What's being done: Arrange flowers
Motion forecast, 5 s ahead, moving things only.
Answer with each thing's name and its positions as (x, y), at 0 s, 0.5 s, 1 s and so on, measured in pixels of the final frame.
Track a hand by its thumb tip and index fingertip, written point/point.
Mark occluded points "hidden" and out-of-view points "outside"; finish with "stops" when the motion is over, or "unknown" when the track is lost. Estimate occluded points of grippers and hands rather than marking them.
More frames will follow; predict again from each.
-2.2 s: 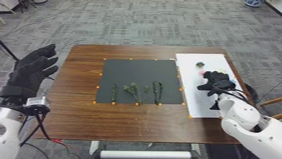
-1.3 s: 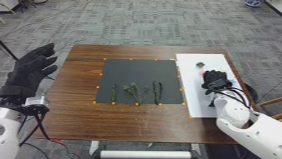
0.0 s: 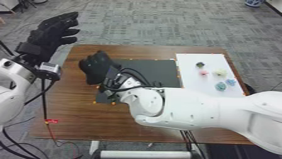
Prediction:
left robot hand: (62, 24)/(77, 14) (79, 21)/(92, 10) (84, 21)/(96, 14) (82, 22)/(93, 15) (81, 22)/(93, 16) (80, 22)/(92, 16) (79, 24)/(91, 16) (78, 25)/(91, 16) (76, 27)/(89, 15) (73, 27)/(87, 14) (61, 30)/(74, 17)
right robot hand: (89, 82)/(81, 68) (88, 92)/(81, 79) (90, 95)/(84, 83) (93, 95)/(88, 83) (95, 95)/(89, 83) (90, 95)/(86, 87) (92, 96)/(90, 88) (96, 97)/(95, 88) (98, 96)/(97, 87) (94, 95)/(95, 84) (114, 74)/(116, 57)

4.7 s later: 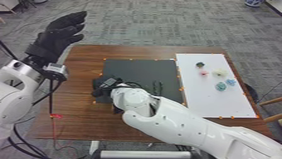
teal flower: (221, 87) (221, 87) (221, 87) (219, 86) (212, 85) (207, 85) (207, 86) hidden hidden hidden hidden
left robot hand: (72, 27)/(85, 13) (54, 32)/(67, 19) (52, 46)/(64, 34) (52, 43)/(65, 30) (51, 42)/(63, 30) (49, 41)/(61, 29) (49, 42)/(61, 29) (49, 42)/(61, 29) (49, 41)/(61, 28) (53, 39)/(66, 26) (57, 33)/(69, 21)
right robot hand: (93, 94)/(94, 83) (129, 60)/(131, 39) (219, 81)/(236, 68) (218, 89)/(230, 79) (215, 90)/(218, 81) (210, 88)/(211, 79) (204, 85)/(209, 77) (202, 87)/(205, 79) (196, 83)/(193, 74) (155, 65)/(153, 56) (115, 63)/(111, 51)

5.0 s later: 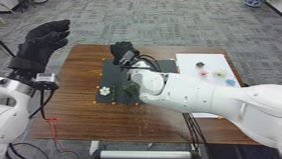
left robot hand: (57, 33)/(69, 21) (61, 29)/(74, 17) (66, 28)/(78, 15) (66, 28)/(78, 15) (66, 29)/(78, 15) (66, 28)/(78, 15) (65, 29)/(77, 15) (62, 31)/(73, 17) (55, 36)/(67, 23) (53, 41)/(65, 29) (52, 44)/(63, 32)
right robot hand: (115, 63)/(111, 51) (110, 73)/(107, 62) (106, 78)/(103, 66) (108, 80)/(105, 69) (109, 80)/(106, 69) (111, 80)/(108, 69) (111, 79)/(108, 68) (111, 76)/(108, 62) (127, 65)/(130, 48) (187, 79)/(195, 66) (226, 84)/(234, 76)

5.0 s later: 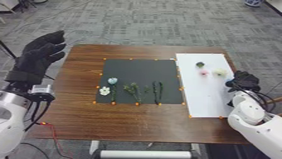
light blue flower: (230, 82) (230, 82) hidden hidden (127, 66) (129, 72) hidden (126, 82) stops
left robot hand: (52, 44)/(63, 32) (51, 44)/(63, 31) (49, 42)/(60, 30) (53, 34)/(65, 21) (56, 29)/(69, 16) (58, 28)/(70, 16) (58, 29)/(70, 16) (59, 29)/(70, 16) (58, 29)/(70, 16) (50, 33)/(63, 20) (51, 37)/(63, 25)
right robot hand: (226, 84)/(234, 76) (226, 83)/(230, 77) (219, 83)/(223, 76) (163, 72)/(162, 64) (129, 69)/(125, 59) (129, 75)/(123, 65) (127, 78)/(121, 69) (127, 81)/(120, 72) (128, 81)/(121, 71) (159, 64)/(160, 48) (191, 67)/(194, 54)

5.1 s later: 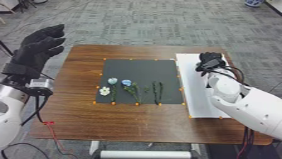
left robot hand: (51, 38)/(63, 26) (51, 38)/(63, 26) (52, 38)/(63, 26) (53, 38)/(65, 27) (55, 34)/(67, 22) (55, 34)/(67, 22) (56, 34)/(68, 22) (56, 34)/(68, 21) (55, 34)/(67, 21) (49, 37)/(61, 25) (49, 42)/(61, 30)
right robot hand: (197, 69)/(200, 57) (197, 72)/(200, 62) (197, 71)/(198, 63) (167, 56)/(167, 46) (143, 72)/(141, 61) (139, 78)/(137, 66) (136, 83)/(133, 72) (137, 78)/(135, 67) (137, 79)/(136, 67) (173, 69)/(176, 53) (213, 75)/(220, 65)

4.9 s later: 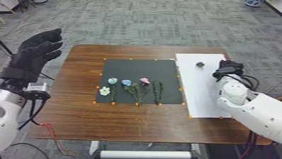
cream flower: hidden (208, 69) (180, 69) (159, 66) (154, 70) (156, 75) stops
dark green flower: (200, 65) (200, 65) (200, 65) (200, 65) (200, 65) (200, 65) (200, 65) hidden hidden hidden (182, 69)
left robot hand: (49, 42)/(61, 30) (49, 43)/(61, 31) (44, 58)/(54, 47) (43, 62)/(52, 52) (44, 61)/(53, 50) (45, 61)/(54, 50) stops
right robot hand: (213, 75)/(221, 64) (212, 73)/(215, 65) (186, 73)/(186, 64) (165, 71)/(163, 60) (159, 74)/(157, 63) (162, 78)/(160, 67) (167, 75)/(166, 61) (175, 71)/(176, 57) (184, 70)/(185, 59) (193, 70)/(195, 61) (182, 72)/(182, 63)

